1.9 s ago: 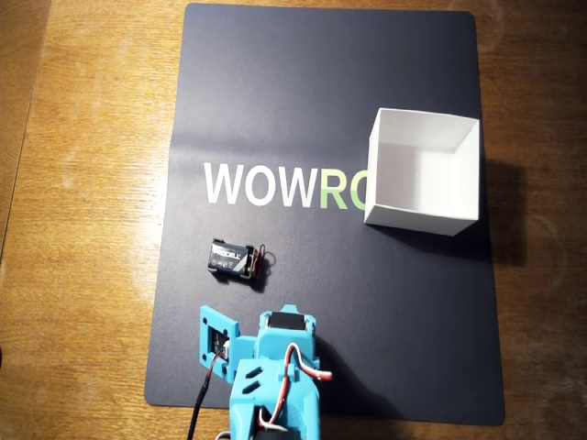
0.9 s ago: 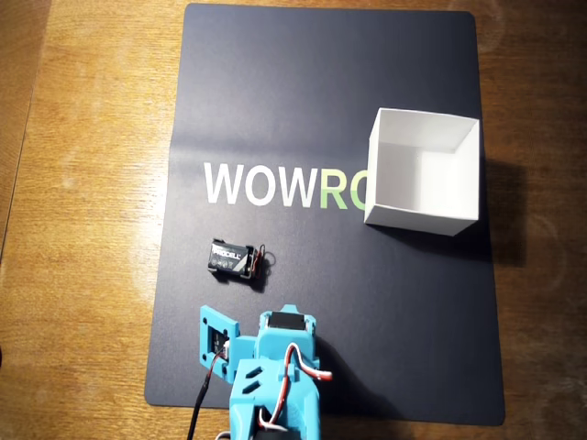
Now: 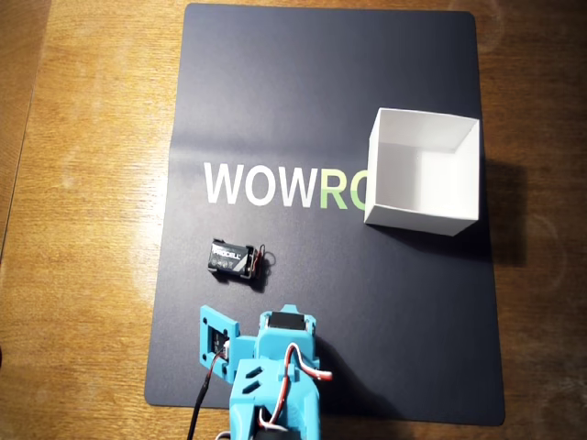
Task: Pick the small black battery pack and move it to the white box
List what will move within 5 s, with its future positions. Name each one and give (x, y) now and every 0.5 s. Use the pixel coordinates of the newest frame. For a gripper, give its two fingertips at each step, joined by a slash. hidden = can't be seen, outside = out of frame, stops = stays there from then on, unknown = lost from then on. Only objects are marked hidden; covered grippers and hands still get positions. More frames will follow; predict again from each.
blue robot gripper: (290, 306)/(290, 313) (290, 306)/(290, 313) (290, 306)/(290, 313) (290, 306)/(290, 313) (290, 306)/(290, 313) (288, 297)/(289, 305) (281, 272)/(282, 280) (242, 262)/(243, 269) (225, 272)/(225, 285) (224, 241)/(224, 284) (225, 224)/(223, 281)

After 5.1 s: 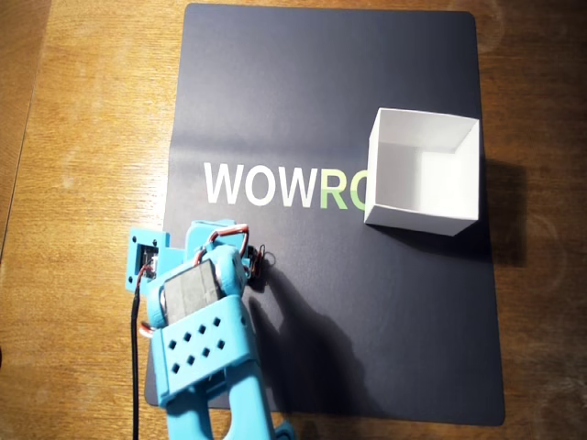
blue robot gripper: (226, 222)/(223, 280) (222, 226)/(221, 283) (225, 228)/(226, 286) (229, 230)/(230, 288) (225, 231)/(226, 288) (222, 231)/(221, 288) (226, 236)/(224, 291) (230, 240)/(227, 291) (229, 236)/(227, 289) (228, 236)/(228, 286) (228, 243)/(229, 275)

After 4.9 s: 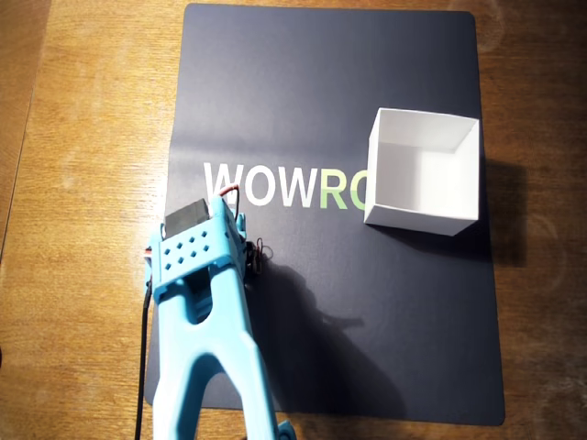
blue robot gripper: (228, 243)/(229, 275) (228, 243)/(229, 275) (230, 248)/(230, 280) (229, 248)/(230, 280) (230, 247)/(232, 280) (231, 248)/(232, 280) (232, 248)/(233, 280) (232, 252)/(234, 284) (233, 252)/(234, 284) (234, 246)/(236, 279) (254, 220)/(255, 254)

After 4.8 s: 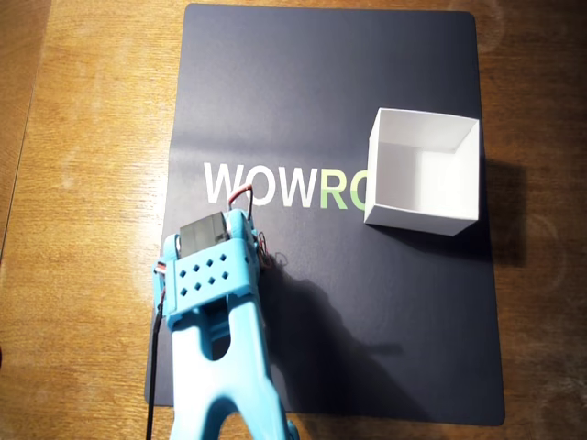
black battery pack: (240, 254) hidden hidden hidden hidden hidden hidden hidden hidden hidden (421, 152)
blue robot gripper: (235, 237)/(238, 271) (284, 193)/(282, 228) (332, 150)/(326, 185) (414, 144)/(399, 178) (426, 145)/(410, 176) (425, 146)/(411, 176) (423, 145)/(412, 175) (421, 144)/(413, 175) (423, 137)/(414, 175) (439, 108)/(414, 174) (334, 49)/(326, 142)

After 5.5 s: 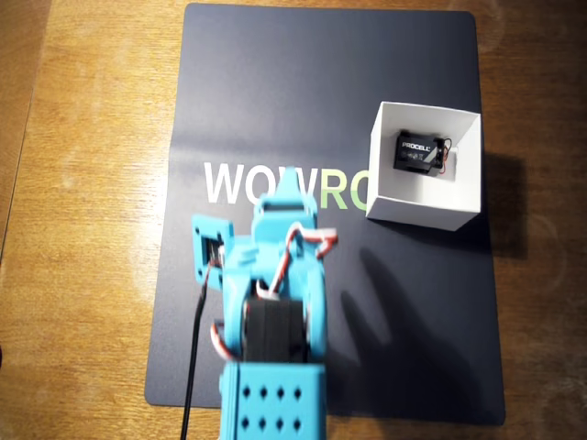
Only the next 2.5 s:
blue robot gripper: (291, 168)/(287, 236) (291, 212)/(288, 262) (291, 256)/(290, 287) (292, 300)/(291, 313) stops

